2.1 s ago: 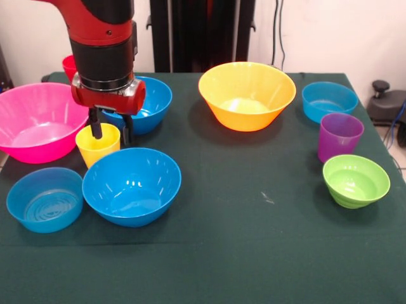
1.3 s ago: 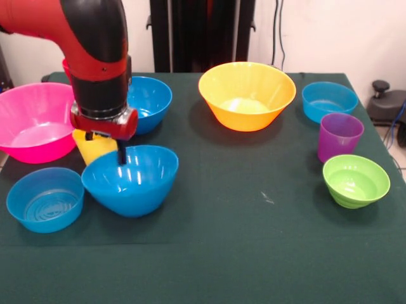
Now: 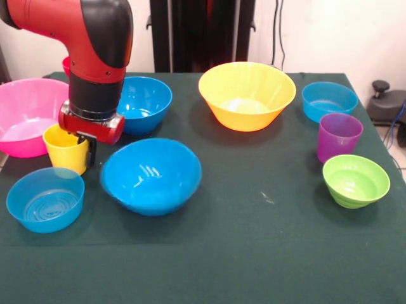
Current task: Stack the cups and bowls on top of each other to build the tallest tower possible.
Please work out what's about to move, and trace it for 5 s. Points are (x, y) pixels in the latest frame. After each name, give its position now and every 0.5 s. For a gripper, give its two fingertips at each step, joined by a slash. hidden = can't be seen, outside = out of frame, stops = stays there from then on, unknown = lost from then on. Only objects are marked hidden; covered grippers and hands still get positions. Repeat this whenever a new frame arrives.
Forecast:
yellow cup: (67, 150) (67, 150) (68, 149) (73, 145) (76, 139) (77, 137) (74, 133) (64, 123) (63, 106) (86, 98) (117, 113)
glossy blue bowl: (151, 176) (157, 170) stops
gripper: (87, 165)/(87, 165) (87, 165)/(87, 165) (89, 164)/(89, 164) (94, 159)/(94, 159) (97, 152)/(97, 152) (98, 151)/(98, 151) (97, 149)/(97, 149) (85, 140)/(85, 140) (86, 120)/(86, 120) (114, 119)/(114, 119) (144, 134)/(144, 134)

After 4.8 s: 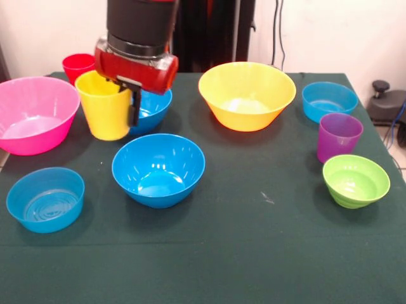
yellow cup: (105, 105) (136, 125) (156, 138) (160, 144) (154, 147) (151, 149) (148, 154) (144, 156) (139, 156) (137, 156) (135, 157)
glossy blue bowl: (159, 170) (159, 170) (159, 170) (159, 168) (158, 166) (155, 161) (151, 163) (149, 165) (145, 164) stops
gripper: (127, 124)/(127, 124) (159, 144)/(159, 144) (181, 156)/(181, 156) (179, 159)/(179, 159) (173, 163)/(173, 163) (169, 164)/(169, 164) (163, 173)/(163, 173) (162, 175)/(158, 174) (164, 180)/(144, 172) (162, 180)/(142, 171) (152, 177)/(132, 168)

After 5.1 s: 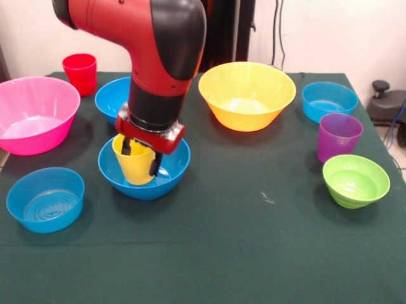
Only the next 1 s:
gripper: (150, 174)/(129, 164) (136, 158)/(115, 147) (129, 149)/(108, 139)

